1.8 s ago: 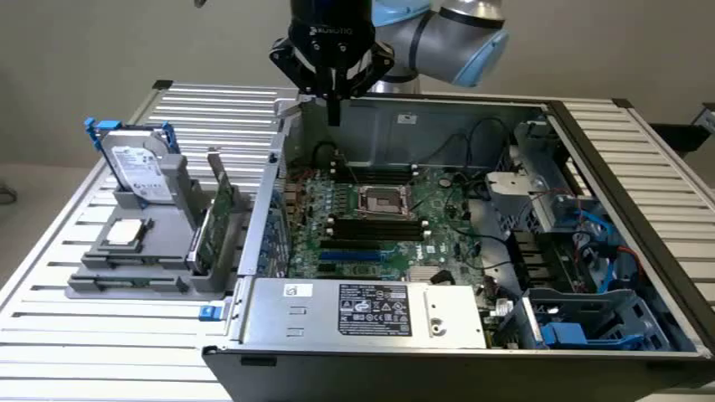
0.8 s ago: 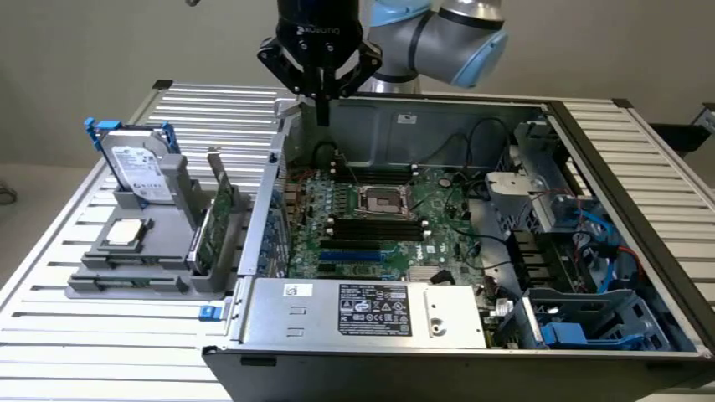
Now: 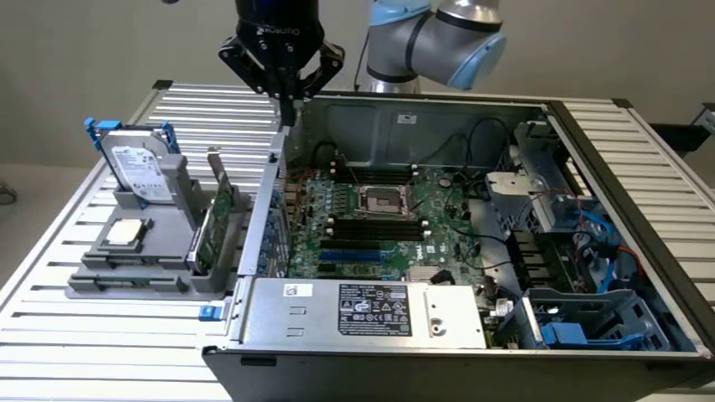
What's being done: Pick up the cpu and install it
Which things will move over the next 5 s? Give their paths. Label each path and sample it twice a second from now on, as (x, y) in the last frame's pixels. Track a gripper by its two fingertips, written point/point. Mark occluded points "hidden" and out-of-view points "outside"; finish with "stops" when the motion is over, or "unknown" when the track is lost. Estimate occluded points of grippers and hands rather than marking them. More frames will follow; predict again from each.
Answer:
gripper: (293, 121)/(293, 120) (273, 121)/(273, 121) (255, 123)/(254, 123) (236, 125)/(236, 125) (218, 127)/(217, 127) (200, 128)/(199, 128) (181, 128)/(180, 128) (162, 129)/(162, 129) (144, 130)/(144, 130) (127, 133)/(126, 133) (114, 137)/(114, 137)

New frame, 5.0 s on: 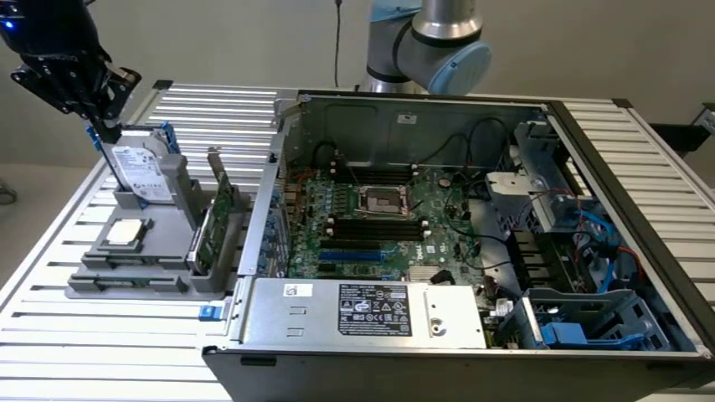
gripper: (114, 137)/(114, 137) (110, 143)/(110, 143) (108, 148)/(107, 148) (105, 154)/(104, 154) (99, 159)/(99, 159) (95, 161)/(94, 161) (94, 161)/(94, 161) (94, 161)/(94, 161) (97, 161)/(92, 161) (105, 161)/(83, 160) (111, 163)/(76, 161)

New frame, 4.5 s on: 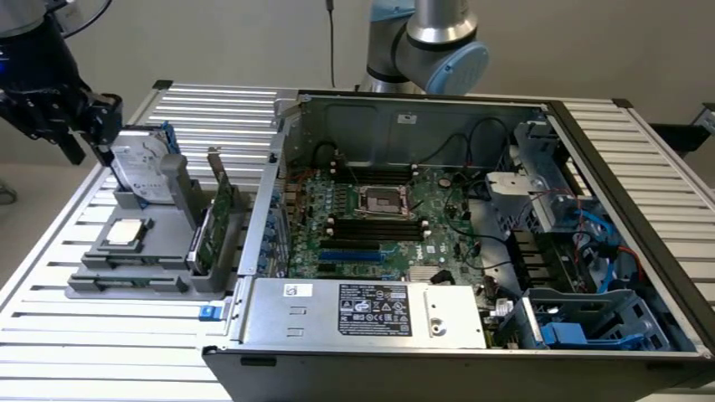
gripper: (105, 161)/(83, 160) (111, 163)/(76, 161) (112, 172)/(73, 170) (113, 180)/(74, 178) (114, 188)/(75, 186) (119, 193)/(75, 191) (121, 198)/(78, 196) (124, 203)/(81, 201) (126, 207)/(84, 206) (129, 212)/(87, 210) (132, 216)/(90, 214)

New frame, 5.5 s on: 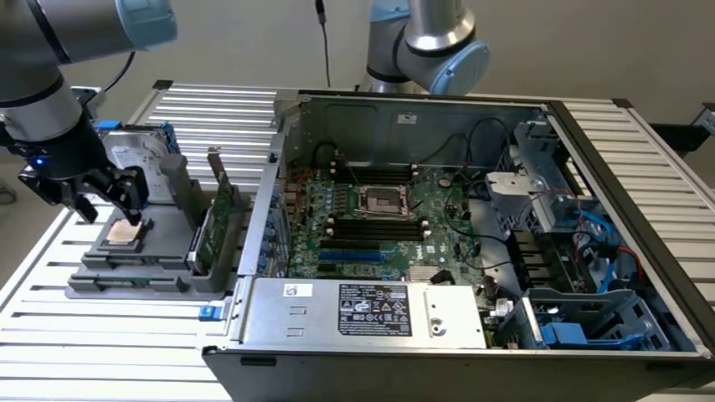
gripper: (134, 220)/(93, 218) (136, 224)/(96, 222) (139, 228)/(99, 226) (141, 231)/(102, 230) stops

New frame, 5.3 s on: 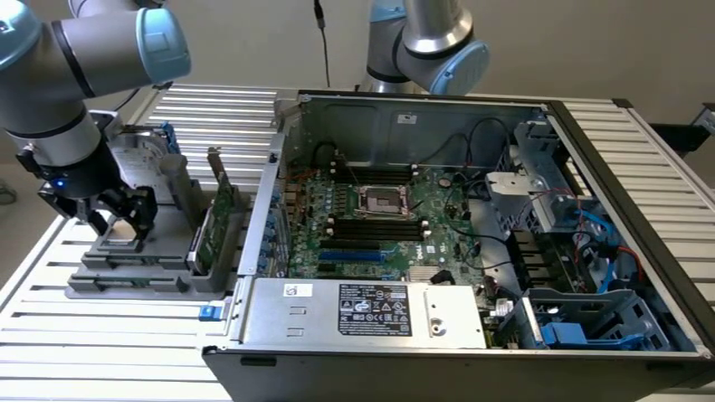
square silver CPU: (124, 231) (124, 231) (124, 231) (124, 231) (124, 231) (124, 231) (124, 231) (124, 231) (123, 230) (121, 228) (115, 219)

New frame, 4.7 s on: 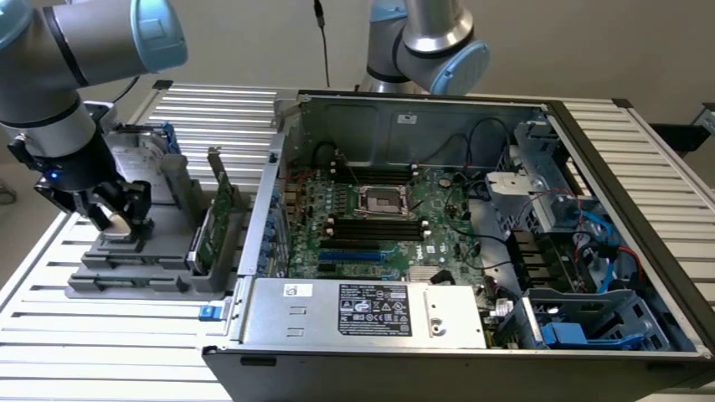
square silver CPU: (118, 224) (113, 216) (107, 206) (102, 197) (109, 184) (115, 171) (122, 158) (129, 146) (139, 132) (151, 118) (164, 104)
gripper: (136, 229)/(105, 227) (131, 221)/(100, 218) (125, 211)/(93, 208) (120, 200)/(87, 198) (119, 189)/(85, 186) (128, 177)/(93, 174) (139, 165)/(102, 161) (150, 151)/(112, 148) (161, 138)/(122, 134) (174, 123)/(134, 118) (189, 110)/(147, 104)

